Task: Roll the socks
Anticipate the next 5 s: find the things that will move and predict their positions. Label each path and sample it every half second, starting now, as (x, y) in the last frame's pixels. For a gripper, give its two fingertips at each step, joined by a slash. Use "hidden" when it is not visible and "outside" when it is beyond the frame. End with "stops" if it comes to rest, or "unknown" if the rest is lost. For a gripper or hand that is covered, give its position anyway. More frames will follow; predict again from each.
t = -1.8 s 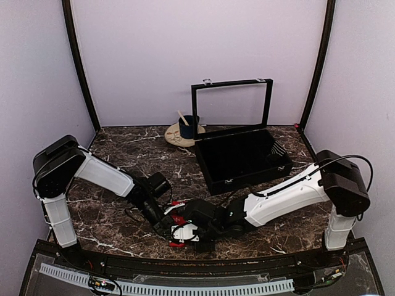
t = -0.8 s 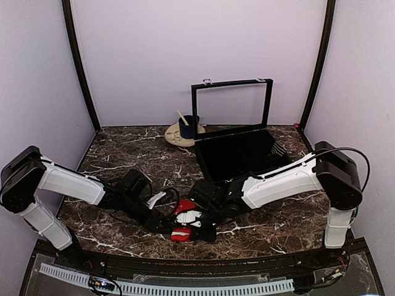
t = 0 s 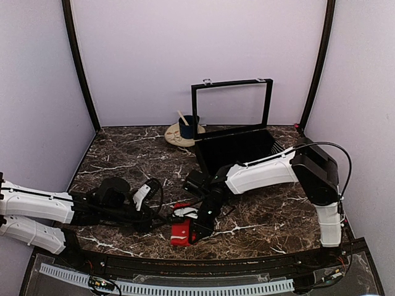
robot's left gripper: (160, 217)/(166, 222) (163, 223)/(168, 230) (170, 229)/(175, 239) (175, 231)/(179, 241) (177, 232)/(181, 241) (179, 236)/(179, 237) (179, 237)/(180, 238) (179, 237)/(179, 238) (180, 235)/(180, 235) (184, 237)/(184, 237) (182, 238)/(182, 238)
robot's right gripper: (191, 242)/(191, 241) (190, 240)/(190, 239) (189, 238)/(189, 237) (188, 238)/(189, 237) (189, 237)/(189, 237) (189, 236)/(190, 236) (191, 235)/(193, 234) (197, 228)/(199, 227) (202, 223)/(204, 219) (199, 227)/(201, 221) (198, 230)/(200, 223)

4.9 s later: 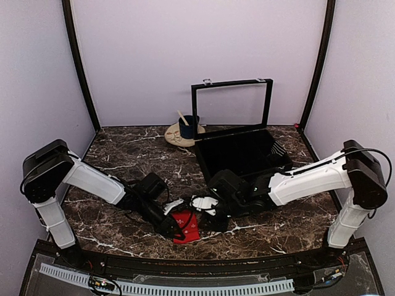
robot's left gripper: (182, 238)/(183, 238) (183, 239)/(183, 239) (182, 239)/(183, 239) (182, 240)/(182, 240) (179, 238)/(180, 238) (173, 234)/(175, 234) (165, 225)/(170, 226) (159, 213)/(163, 216) (162, 217)/(166, 223) (169, 225)/(173, 233) (173, 227)/(177, 237)
robot's right gripper: (199, 227)/(201, 220) (193, 240)/(195, 229) (193, 243)/(193, 233) (192, 243)/(192, 236) (192, 241)/(192, 239) (190, 239)/(190, 237) (188, 238)/(188, 236) stops

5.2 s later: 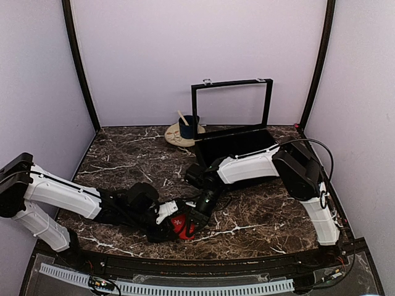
robot's left gripper: (174, 228)/(178, 238) (177, 231)/(179, 237) (179, 235)/(179, 235) (180, 235)/(181, 236) (180, 234)/(180, 235) (180, 234)/(181, 235) (183, 235)/(184, 236) stops
robot's right gripper: (189, 235)/(189, 235) (189, 236)/(189, 235) (190, 235)/(190, 234) (192, 235)/(194, 233) (198, 232)/(200, 229) (204, 226)/(207, 222) (210, 227)/(214, 220) (207, 239)/(209, 229) (197, 240)/(198, 229) (197, 242)/(196, 232) (195, 243)/(195, 233)

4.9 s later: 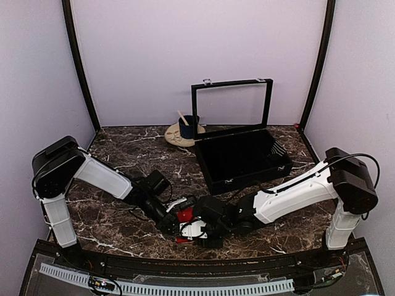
robot's left gripper: (185, 237)/(185, 237) (184, 237)/(184, 238) (177, 231)/(179, 233) (169, 221)/(173, 224) (163, 211)/(168, 215) (168, 219)/(173, 227) (176, 221)/(181, 233) (177, 222)/(182, 236) (181, 226)/(184, 238) (182, 229)/(184, 238) (184, 234)/(184, 234)
robot's right gripper: (196, 243)/(195, 233) (195, 239)/(195, 237) (195, 237)/(195, 235) (194, 236)/(194, 234) (192, 235)/(192, 234) (192, 234)/(192, 234) (195, 234)/(195, 234) stops

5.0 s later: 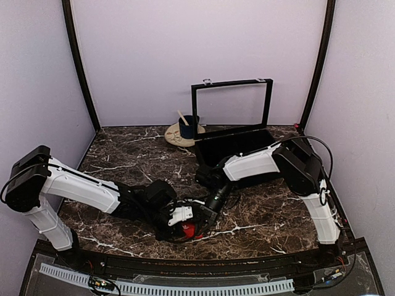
robot's left gripper: (184, 234)/(184, 234) (184, 231)/(185, 233) (186, 231)/(187, 232) (187, 231)/(188, 232) (188, 234)/(188, 234) (188, 241)/(188, 241) (187, 242)/(188, 242) (187, 242)/(188, 242) (187, 243)/(187, 243) (180, 236)/(184, 238) (168, 226)/(175, 229)
robot's right gripper: (197, 234)/(197, 234) (200, 232)/(201, 231) (207, 229)/(209, 228) (214, 221)/(217, 219) (214, 219)/(217, 215) (207, 234)/(209, 226) (203, 245)/(204, 235) (202, 245)/(202, 235) (200, 240)/(200, 238) (197, 238)/(197, 237) (196, 236)/(196, 234)

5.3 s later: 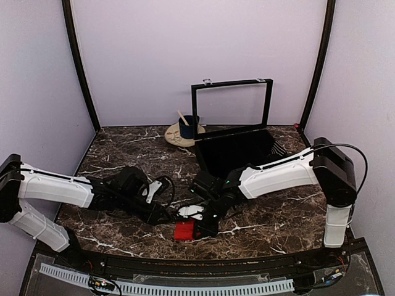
robot's left gripper: (164, 216)/(171, 219) (167, 219)/(173, 226) (172, 228)/(178, 238) (180, 227)/(185, 238) (183, 229)/(187, 239) (185, 235)/(186, 237) (186, 237)/(186, 238) (187, 235)/(187, 236) (188, 235)/(189, 235) (187, 234)/(187, 234) (183, 235)/(184, 235)
robot's right gripper: (194, 237)/(195, 235) (195, 235)/(195, 234) (194, 235)/(194, 234) (195, 236)/(196, 236) (195, 235)/(196, 235) (196, 235)/(196, 234) (197, 234)/(199, 233) (202, 220)/(204, 219) (209, 215)/(212, 212) (212, 215)/(215, 210) (198, 235)/(200, 226)

